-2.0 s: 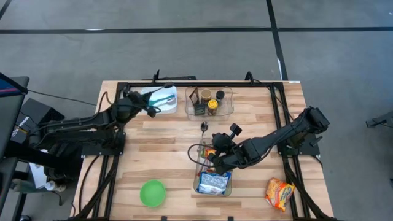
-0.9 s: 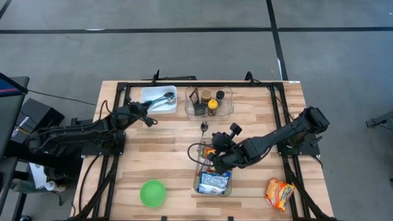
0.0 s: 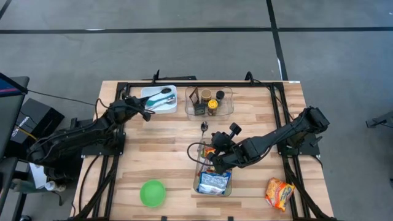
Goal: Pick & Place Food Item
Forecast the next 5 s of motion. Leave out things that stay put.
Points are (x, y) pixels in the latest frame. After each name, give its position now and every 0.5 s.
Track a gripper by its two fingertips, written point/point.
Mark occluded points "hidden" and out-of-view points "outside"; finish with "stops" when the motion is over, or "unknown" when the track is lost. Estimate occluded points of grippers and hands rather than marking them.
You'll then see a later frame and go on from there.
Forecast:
robot's left gripper: (149, 97)/(149, 97) (149, 97)/(149, 97) (148, 96)/(148, 96) (149, 98)/(149, 98) (149, 98)/(149, 98) (147, 96)/(149, 98) (146, 94)/(149, 97) (153, 91)/(154, 93) (158, 99)/(158, 99) (162, 115)/(162, 115) (159, 144)/(159, 144)

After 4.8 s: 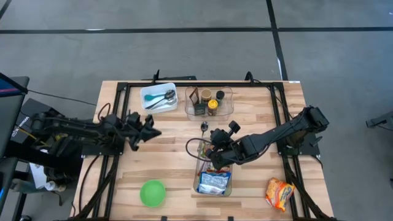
robot's left gripper: (162, 132)/(162, 132) (156, 148)/(156, 148) (155, 147)/(155, 147) (152, 143)/(152, 143) (160, 140)/(160, 140) (168, 141)/(168, 141) stops
robot's right gripper: (211, 131)/(212, 131) (211, 132)/(211, 132) (211, 132)/(211, 132) (212, 132)/(212, 132) (212, 134)/(212, 134) (211, 134)/(212, 134) (206, 135)/(206, 135) (205, 161)/(205, 161) (222, 193)/(222, 193) (252, 191)/(252, 191) (271, 183)/(271, 183)

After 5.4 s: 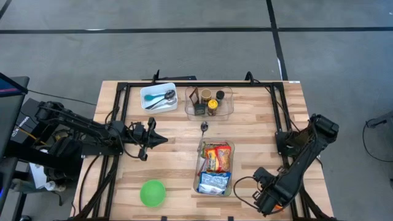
robot's right gripper: (270, 185)/(270, 184) (277, 184)/(277, 184) (272, 178)/(272, 178) (271, 179)/(271, 179) (271, 181)/(273, 178) (272, 182)/(276, 178) (272, 183)/(276, 179) stops

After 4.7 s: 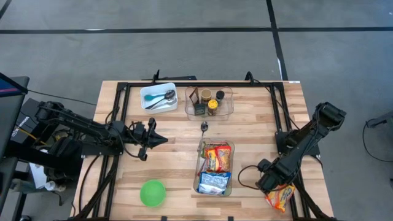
orange snack bag: (280, 195) (280, 195) (276, 194) (273, 193) (255, 188) (248, 187) stops
robot's right gripper: (273, 183)/(276, 180) (275, 182)/(275, 182) (274, 183)/(274, 183) (267, 183)/(267, 183) (255, 182)/(255, 182) (251, 182)/(251, 182) (259, 177)/(259, 177) (254, 187)/(257, 183) (254, 188)/(261, 184) (252, 188)/(258, 185) (251, 192)/(256, 190)

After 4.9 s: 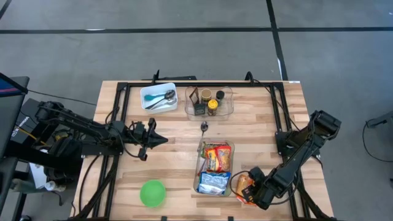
orange snack bag: (248, 188) (249, 188) (247, 190) (245, 190) (241, 183) (235, 174) (227, 167) (220, 160) (215, 157) stops
robot's right gripper: (251, 192)/(256, 189) (253, 191)/(255, 190) (253, 193)/(253, 193) (252, 192)/(252, 192) (250, 185)/(250, 185) (240, 173)/(240, 173) (228, 159)/(228, 159) (224, 156)/(224, 156) (222, 158)/(222, 158) (222, 157)/(222, 157) (220, 158)/(223, 153)

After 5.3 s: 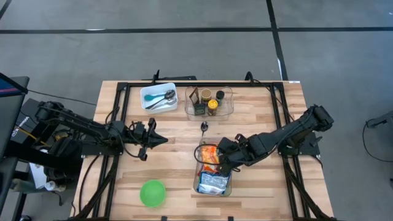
robot's right gripper: (221, 158)/(225, 151) (219, 155)/(222, 151) (213, 150)/(214, 149) (218, 148)/(218, 147) (219, 146)/(219, 146) (222, 144)/(222, 144) (230, 151)/(230, 151) (207, 179)/(207, 179) (197, 147)/(197, 147) (198, 142)/(198, 142) (204, 141)/(204, 141)

